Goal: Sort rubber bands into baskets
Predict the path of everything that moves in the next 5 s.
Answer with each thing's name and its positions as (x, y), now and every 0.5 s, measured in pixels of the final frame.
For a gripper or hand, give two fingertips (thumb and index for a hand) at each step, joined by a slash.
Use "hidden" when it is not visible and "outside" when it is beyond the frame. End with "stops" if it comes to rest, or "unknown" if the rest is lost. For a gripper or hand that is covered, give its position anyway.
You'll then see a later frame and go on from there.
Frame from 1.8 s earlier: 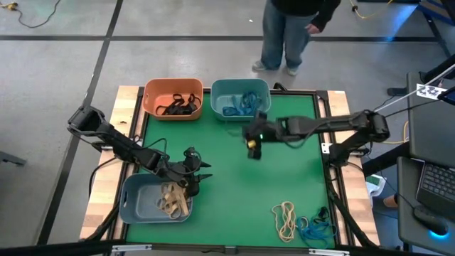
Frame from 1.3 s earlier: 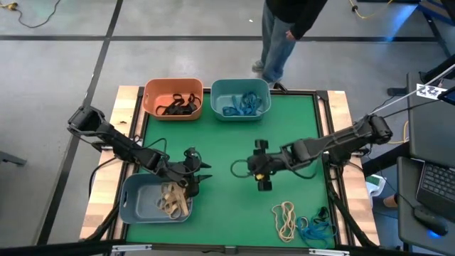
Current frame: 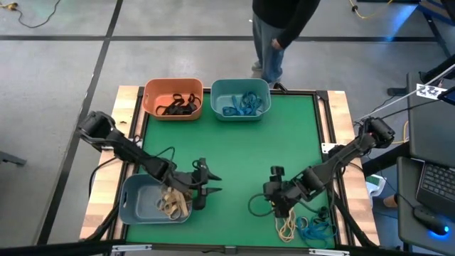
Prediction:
tan rubber band: (288, 213) hidden (288, 213) hidden hidden hidden (279, 213) hidden hidden (277, 212) hidden
hand on the left: outside outside outside outside outside (263, 6)/(260, 8) (263, 21)/(260, 23) outside (258, 14)/(255, 16) outside (235, 14)/(232, 16)
hand on the right: (272, 43)/(276, 49) (284, 39)/(288, 45) (281, 34)/(285, 40) (283, 34)/(286, 40) (286, 36)/(290, 41) (285, 33)/(289, 39) outside (293, 42)/(296, 48) (304, 32)/(308, 37) (308, 39)/(312, 44) outside
robot's right gripper: (266, 200)/(265, 189) (276, 212)/(276, 201) (291, 219)/(291, 208) (286, 207)/(287, 197) (285, 203)/(285, 198) (286, 203)/(286, 202) (281, 199)/(281, 199) (266, 195)/(266, 195) (279, 211)/(280, 204) (275, 210)/(277, 205) (274, 208)/(274, 208)

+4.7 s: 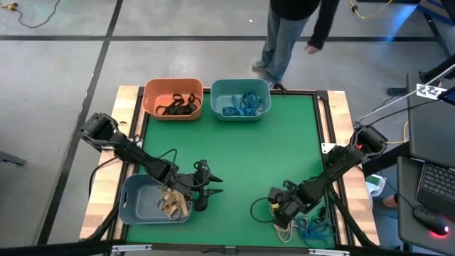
tan rubber band: (277, 212) hidden (250, 191) (239, 186) (233, 185) (230, 185) (226, 185) (222, 183) (220, 183) (210, 189) (190, 189)
hand on the left: outside (235, 14)/(232, 16) (261, 42)/(257, 44) (255, 24)/(251, 26) outside outside outside outside outside outside outside
hand on the right: (305, 48)/(309, 54) outside outside (340, 38)/(347, 41) outside outside outside outside (380, 35)/(385, 39) (402, 27)/(407, 30) outside
robot's left gripper: (223, 182)/(223, 191) (223, 182)/(223, 191) (228, 180)/(228, 189) (232, 181)/(232, 190) (232, 182)/(232, 190) (228, 177)/(228, 186) (230, 183)/(229, 192) (230, 182)/(230, 191) (230, 186)/(230, 187) (219, 190)/(219, 191) (187, 187)/(187, 187)
robot's right gripper: (276, 207)/(276, 207) (271, 205)/(271, 205) (249, 196)/(249, 195) (238, 195)/(238, 194) (235, 192)/(234, 191) (237, 190)/(237, 190) (230, 186)/(230, 186) (225, 185)/(225, 184) (223, 188)/(223, 185) (241, 211)/(238, 201) (244, 209)/(243, 199)

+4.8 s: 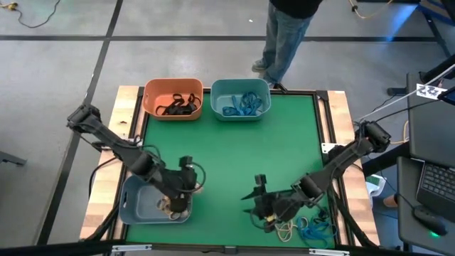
tan rubber band: (197, 188) (178, 191) (180, 194) (181, 197) hidden hidden hidden (178, 198) stops
tan rubber band: (280, 211) (280, 211) hidden hidden hidden hidden hidden (250, 186) (241, 186) (234, 190) (229, 196)
hand on the right: outside outside outside outside (338, 38)/(346, 41) outside (333, 45)/(339, 49) (279, 32)/(282, 37) (315, 40)/(319, 45) (285, 25)/(285, 30) (255, 20)/(253, 25)
robot's left gripper: (201, 188)/(201, 188) (174, 188)/(174, 189) (165, 191)/(166, 199) (195, 181)/(195, 190) (199, 185)/(199, 193) (204, 183)/(204, 192) (213, 184)/(213, 193) (223, 182)/(222, 195) (232, 180)/(232, 192) (237, 176)/(238, 188) (238, 187)/(236, 198)
robot's right gripper: (243, 211)/(242, 201) (245, 206)/(244, 196) (248, 211)/(246, 202) (272, 203)/(273, 195) (278, 200)/(279, 191) (277, 191)/(277, 190) (264, 185)/(264, 185) (254, 180)/(254, 180) (243, 178)/(243, 178) (234, 182)/(234, 181) (227, 187)/(227, 187)

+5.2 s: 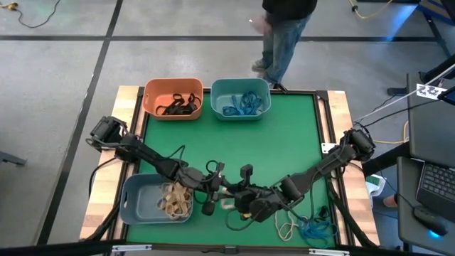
tan rubber band: (227, 199) (227, 197) (225, 192) (219, 186) (205, 181) (184, 188) (180, 191) (179, 194) (179, 194) (179, 194) hidden
tan rubber band: (284, 226) (284, 226) (284, 226) hidden (284, 226) (284, 226) (284, 226) (284, 226) (284, 225) (281, 222) (273, 213)
hand on the right: (255, 23)/(254, 28) (271, 21)/(274, 27) outside (293, 36)/(298, 43) (274, 28)/(278, 37) (289, 33)/(294, 41) outside outside outside outside (295, 38)/(298, 43)
robot's left gripper: (237, 191)/(236, 198) (236, 195)/(236, 195) (233, 194)/(233, 194) (225, 186)/(225, 186) (212, 180)/(212, 180) (184, 181)/(184, 181) (172, 188)/(172, 191) (165, 187)/(166, 194) (187, 187)/(186, 194) (191, 185)/(191, 193) (203, 186)/(202, 195)
robot's right gripper: (226, 188)/(226, 187) (225, 193)/(225, 191) (242, 204)/(241, 191) (255, 205)/(255, 193) (258, 201)/(259, 190) (258, 202)/(259, 190) (258, 202)/(259, 190) (260, 205)/(261, 193) (281, 210)/(283, 199) (282, 205)/(282, 203) (271, 196)/(271, 195)

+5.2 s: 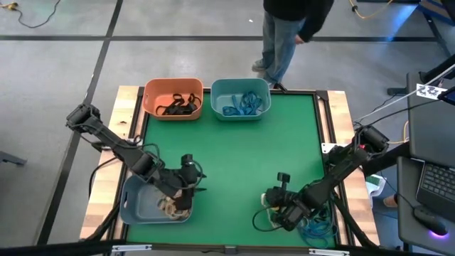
tan rubber band: (269, 207) (257, 198) (247, 193) (240, 187) (237, 184) (230, 187) (223, 189) (222, 191) (218, 192) (202, 188) (187, 187)
hand on the right: (295, 38)/(298, 43) (292, 36)/(295, 42) (287, 37)/(291, 43) (282, 37)/(286, 43) stops
robot's left gripper: (206, 178)/(206, 189) (216, 175)/(216, 187) (222, 175)/(222, 187) (229, 181)/(228, 192) (231, 182)/(229, 193) (233, 179)/(232, 190) (233, 187)/(231, 192) (231, 192)/(231, 192) (225, 192)/(225, 192) (209, 189)/(209, 189) (174, 190)/(174, 190)
robot's right gripper: (266, 194)/(266, 193) (252, 190)/(252, 189) (243, 184)/(243, 184) (240, 177)/(240, 177) (238, 176)/(238, 176) (227, 180)/(227, 179) (222, 183)/(222, 183) (225, 191)/(224, 184) (251, 216)/(249, 202) (265, 219)/(264, 207) (267, 214)/(267, 201)

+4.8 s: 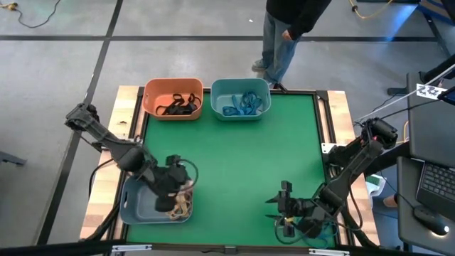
tan rubber band: (188, 186) (186, 189) (185, 191) (183, 194) (182, 196) (181, 196) hidden hidden (176, 198) stops
tan rubber band: (290, 223) (290, 223) (290, 223) (289, 224) (288, 225) (285, 225) (265, 214) (252, 204) (245, 196) (240, 193) (241, 188)
robot's left gripper: (187, 188)/(187, 188) (169, 189)/(169, 192) (172, 193)/(172, 202) (190, 194)/(188, 203) (191, 192)/(189, 201) (193, 191)/(191, 200) (204, 191)/(202, 201) (221, 194)/(219, 203) (236, 189)/(235, 198) (239, 190)/(239, 198) (239, 184)/(240, 193)
robot's right gripper: (266, 216)/(266, 203) (269, 216)/(269, 204) (277, 214)/(277, 203) (285, 226)/(287, 216) (286, 224)/(288, 215) (284, 217)/(284, 216) (264, 208)/(264, 208) (249, 196)/(249, 195) (243, 189)/(244, 189) (240, 186)/(240, 186) (236, 189)/(236, 189)

